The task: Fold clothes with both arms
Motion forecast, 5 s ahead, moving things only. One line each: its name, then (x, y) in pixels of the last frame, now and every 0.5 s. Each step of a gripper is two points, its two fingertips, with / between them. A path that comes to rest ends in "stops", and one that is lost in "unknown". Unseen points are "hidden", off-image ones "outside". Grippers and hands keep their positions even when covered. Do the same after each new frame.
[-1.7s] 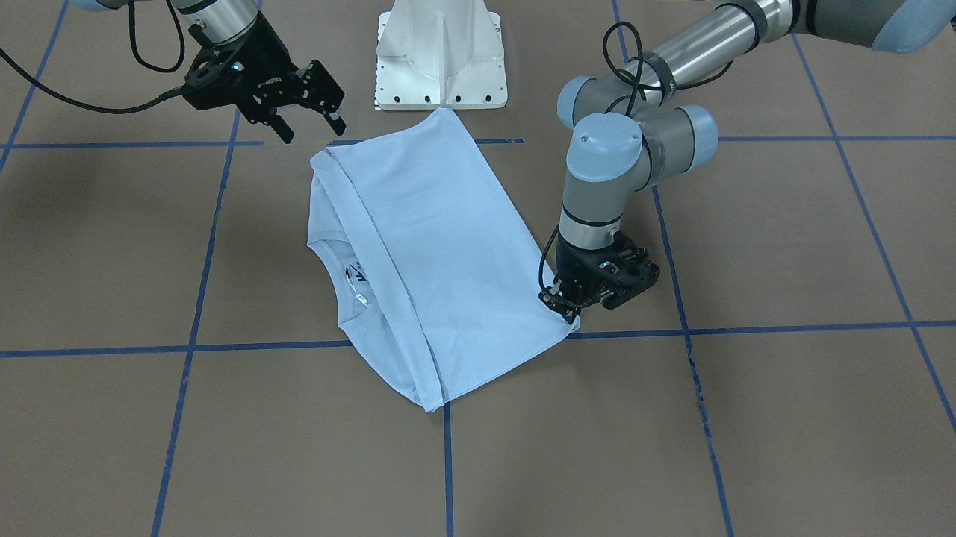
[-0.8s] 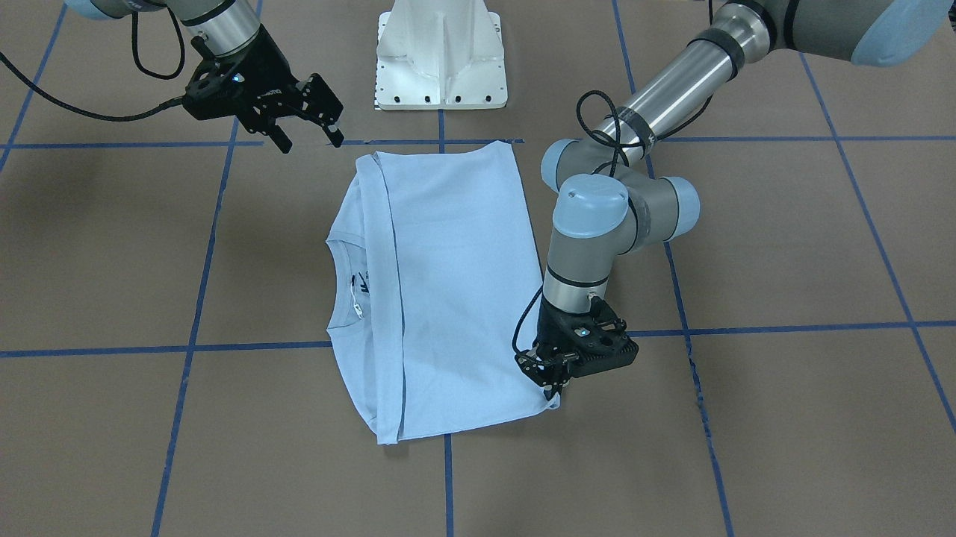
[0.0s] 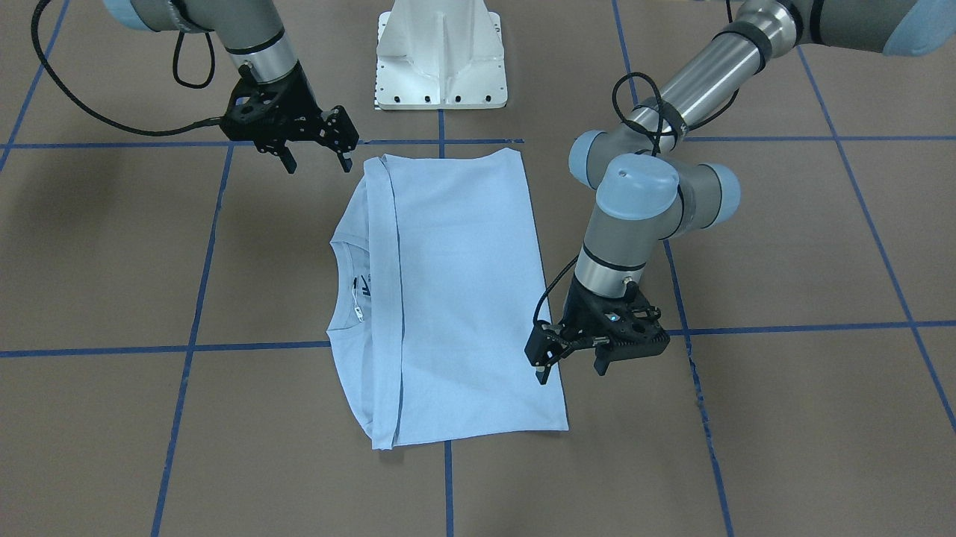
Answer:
robot's left gripper: (595, 375)/(542, 382) (615, 294)/(558, 299) (615, 271)/(559, 275) stops
robot's right gripper: (349, 171)/(298, 172) (393, 171)/(342, 176) (403, 169)/(358, 180) (393, 177)/(372, 184) (388, 179)/(374, 184) (390, 178)/(376, 184) (396, 176)/(383, 182) (394, 176)/(381, 182) (391, 176)/(382, 180) (384, 182)/(384, 182) (364, 196)/(364, 196)

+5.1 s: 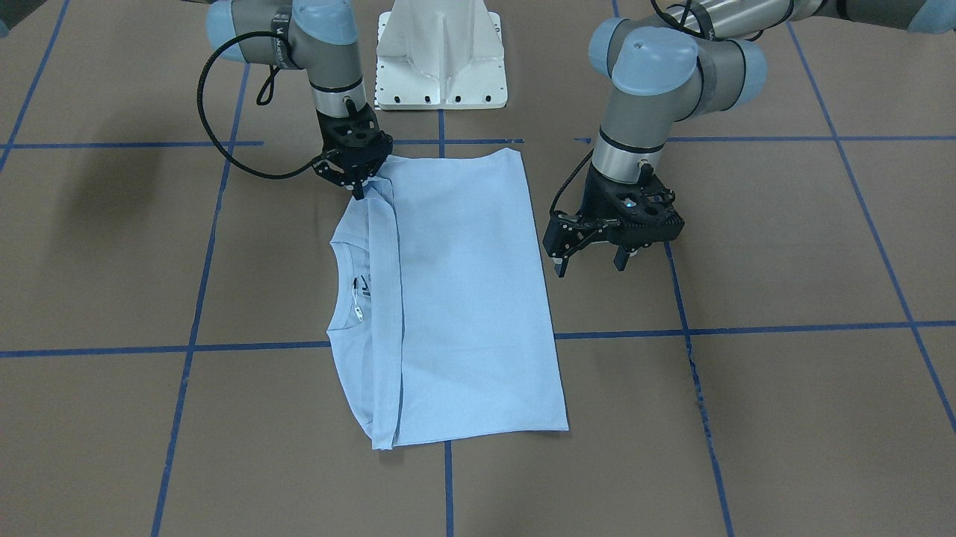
light blue T-shirt: (445, 301) (434, 295) (423, 289) (414, 283) stops
robot's right gripper: (359, 198)/(359, 198) (312, 177)/(312, 177) (302, 161)/(281, 165) (362, 177)/(313, 188) (374, 204)/(328, 213) (365, 212)/(338, 218) (362, 212)/(341, 217) (354, 210)/(351, 211) (348, 213)/(348, 213) (321, 225)/(321, 225) (275, 205)/(275, 205)

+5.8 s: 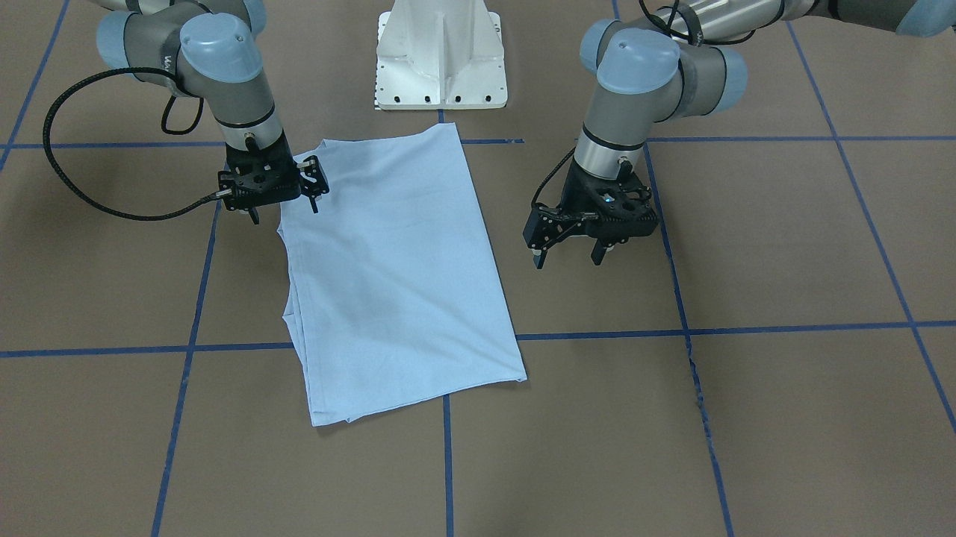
robot's left gripper: (594, 266)/(541, 268) (553, 298)/(503, 299) (542, 346)/(491, 349) (545, 377)/(493, 380) (539, 384)/(492, 387) (518, 390)/(504, 390) (522, 390)/(502, 390) (529, 391)/(501, 391) (526, 389)/(498, 389) (522, 389)/(500, 389) (508, 389)/(507, 389)
robot's right gripper: (311, 211)/(261, 221) (332, 215)/(276, 228) (335, 210)/(278, 223) (333, 209)/(275, 223) (330, 211)/(272, 224) (327, 211)/(270, 225) stops

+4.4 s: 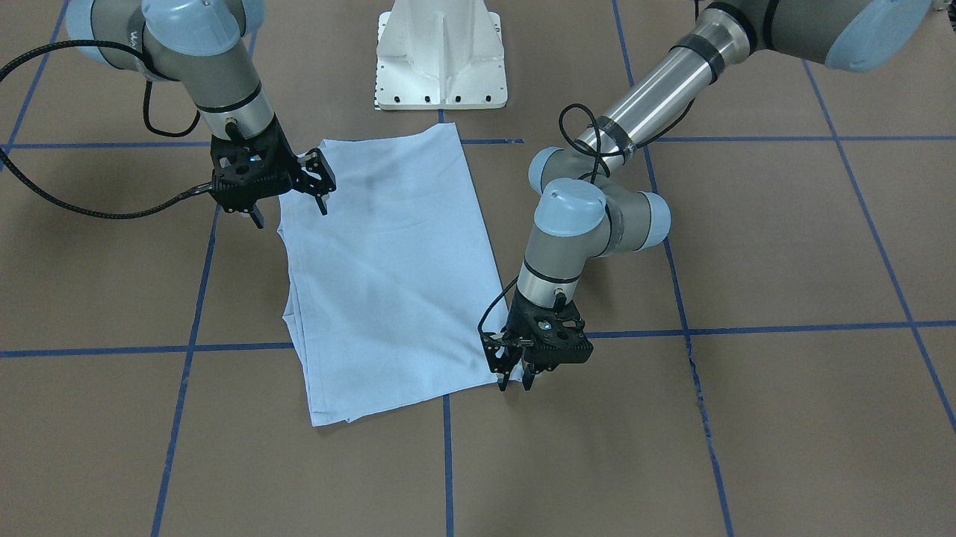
robot's left gripper: (524, 388)/(499, 389) (509, 389)/(508, 389) (512, 400)/(512, 400) (534, 422)/(532, 422) (537, 394)/(497, 396) (559, 287)/(507, 291) (517, 215)/(474, 227) (483, 174)/(444, 187) (474, 155)/(435, 167) (468, 138)/(429, 149) (462, 128)/(427, 139)

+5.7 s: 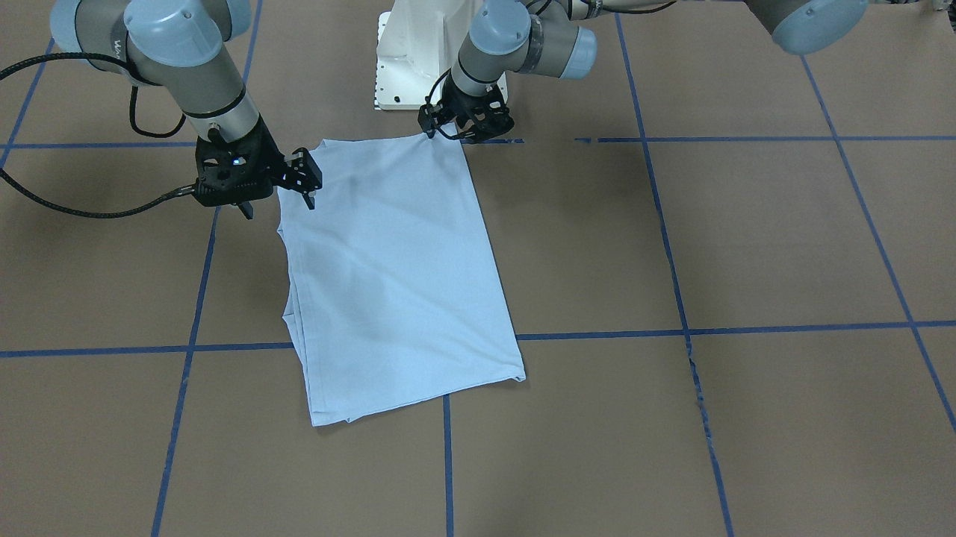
robot's left gripper: (456, 127)/(428, 136) (455, 127)/(429, 135) (449, 127)/(431, 132) (442, 129)/(436, 131) (443, 135)/(443, 135) (459, 128)/(458, 128) (468, 125)/(467, 126) (469, 127)/(468, 127) (465, 125)/(464, 125) stops
robot's right gripper: (310, 207)/(254, 216) (310, 208)/(253, 217) (309, 209)/(252, 218) (308, 210)/(251, 218) (308, 210)/(252, 218) (310, 209)/(254, 217) (330, 197)/(276, 200) (364, 171)/(317, 164) (374, 155)/(332, 142) (366, 154)/(326, 140) (364, 154)/(324, 140)

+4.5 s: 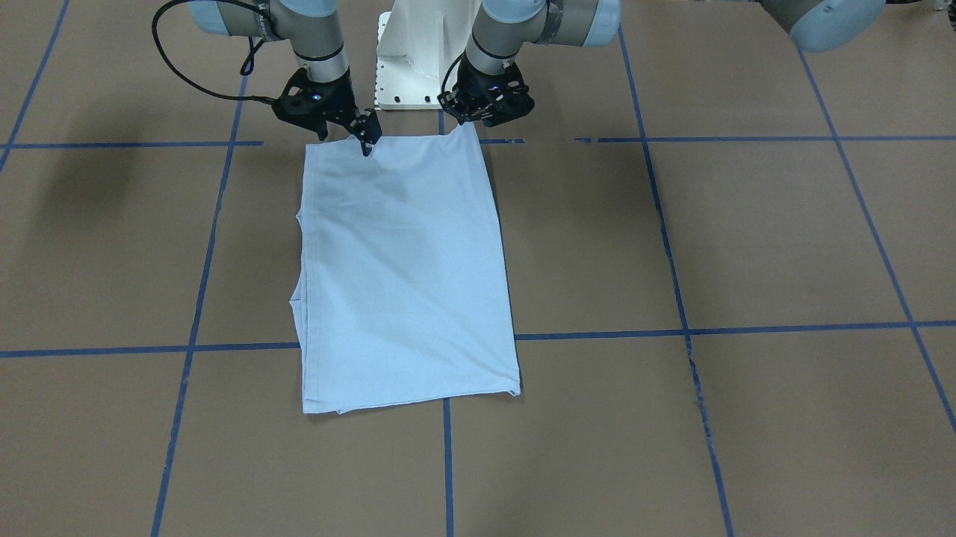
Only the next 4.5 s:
light blue T-shirt: (403, 274) (403, 274) (403, 274) (403, 274) (405, 268) (410, 258) (412, 266) (414, 274) (416, 284) (416, 299)
robot's left gripper: (461, 123)/(460, 123) (459, 122)/(459, 123) (458, 122)/(457, 122) (458, 122)/(457, 122) (460, 114)/(459, 114) (468, 96)/(467, 96) (470, 79)/(469, 79) (476, 117)/(475, 117) (479, 217)/(478, 217) (506, 350)/(504, 351)
robot's right gripper: (366, 154)/(326, 140) (364, 154)/(325, 141) (356, 153)/(338, 147) (351, 150)/(349, 149) (354, 144)/(353, 144) (358, 123)/(357, 123) (363, 111)/(361, 111) (353, 159)/(352, 159) (344, 243)/(343, 242) (341, 345)/(326, 340)

